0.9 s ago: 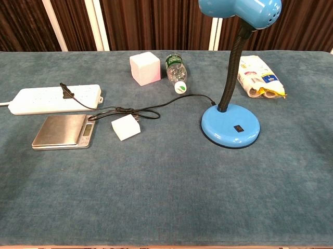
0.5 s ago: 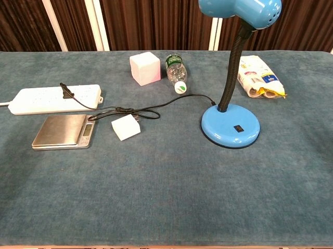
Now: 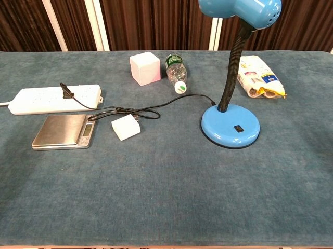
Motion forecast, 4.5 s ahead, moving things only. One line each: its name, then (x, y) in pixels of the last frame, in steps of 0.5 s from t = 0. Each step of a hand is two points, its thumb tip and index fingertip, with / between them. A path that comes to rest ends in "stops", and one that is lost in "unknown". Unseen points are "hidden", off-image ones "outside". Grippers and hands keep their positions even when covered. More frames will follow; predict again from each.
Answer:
five-fingered robot hand: outside outside (314, 143)/(286, 94) (272, 149)/(248, 113) (268, 158)/(243, 124) (265, 161)/(238, 129) (263, 162)/(237, 129) (264, 160)/(238, 125) (285, 151)/(258, 111) (315, 141)/(285, 92)

